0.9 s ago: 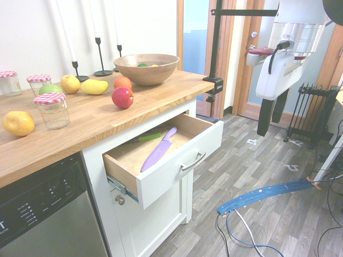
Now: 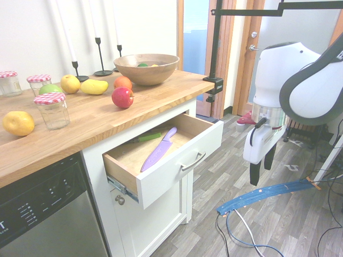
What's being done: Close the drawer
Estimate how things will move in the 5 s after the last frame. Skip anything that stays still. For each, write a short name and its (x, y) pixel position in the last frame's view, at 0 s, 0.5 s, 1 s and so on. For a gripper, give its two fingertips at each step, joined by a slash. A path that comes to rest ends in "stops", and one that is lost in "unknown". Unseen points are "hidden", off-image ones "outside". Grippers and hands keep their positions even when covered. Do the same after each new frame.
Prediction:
white wooden drawer: (163, 155) (163, 155) (163, 155) (163, 155) (163, 155) (163, 155) (158, 153) (151, 148) (145, 146) (142, 144) (139, 142)
robot gripper: (254, 185)/(267, 169) (238, 194)/(251, 179) (234, 193)/(245, 181) (236, 189)/(243, 183) (231, 184)/(235, 182) (210, 178)/(213, 177) (192, 172)/(195, 170) (178, 165)/(180, 163) (172, 161)/(174, 159) (172, 159)/(174, 158) (180, 155)/(182, 154)

